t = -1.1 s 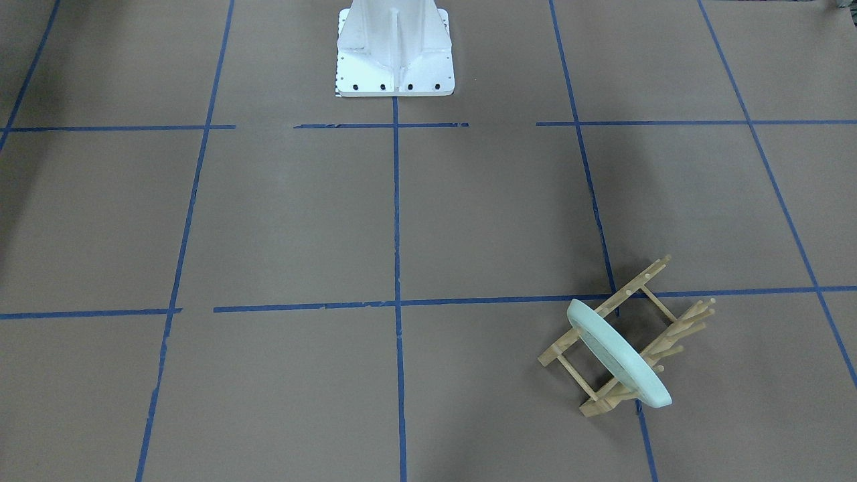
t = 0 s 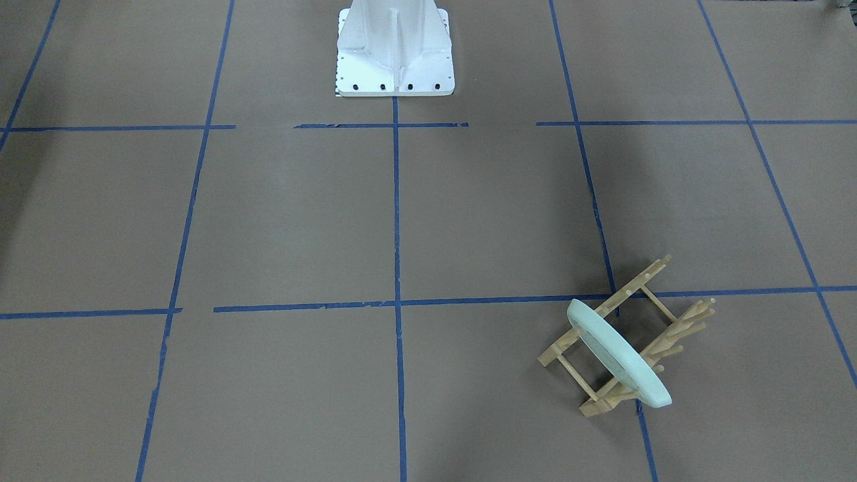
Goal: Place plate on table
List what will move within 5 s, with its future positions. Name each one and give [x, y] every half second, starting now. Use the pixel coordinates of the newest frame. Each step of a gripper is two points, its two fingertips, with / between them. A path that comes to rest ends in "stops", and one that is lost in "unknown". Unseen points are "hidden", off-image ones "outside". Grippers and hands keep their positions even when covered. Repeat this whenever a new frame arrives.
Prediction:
pale green plate: [619, 352] [619, 352] [619, 352] [619, 352] [619, 352] [628, 342] [645, 324] [625, 281] [537, 194] [509, 180] [495, 179]
robot's left gripper: outside outside [831, 240]/[807, 234] [709, 303]/[702, 313] [640, 341]/[633, 357] [616, 353]/[611, 363] [619, 348]/[618, 348] [640, 266]/[640, 267] [506, 200]/[505, 201] [462, 189]/[461, 190] [452, 197]/[451, 197]

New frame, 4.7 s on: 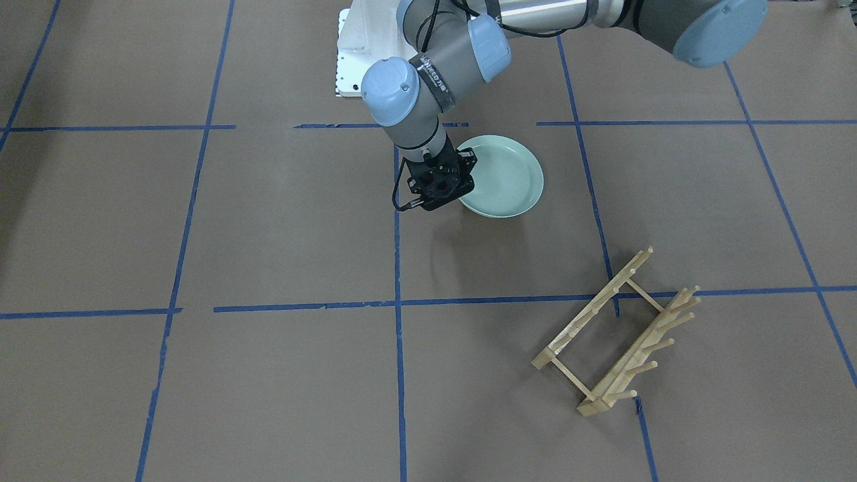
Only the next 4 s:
robot's left gripper: [455, 193]/[454, 193] [451, 197]/[449, 198] [464, 195]/[434, 206] [561, 208]/[501, 219] [837, 202]/[761, 202] outside outside outside outside

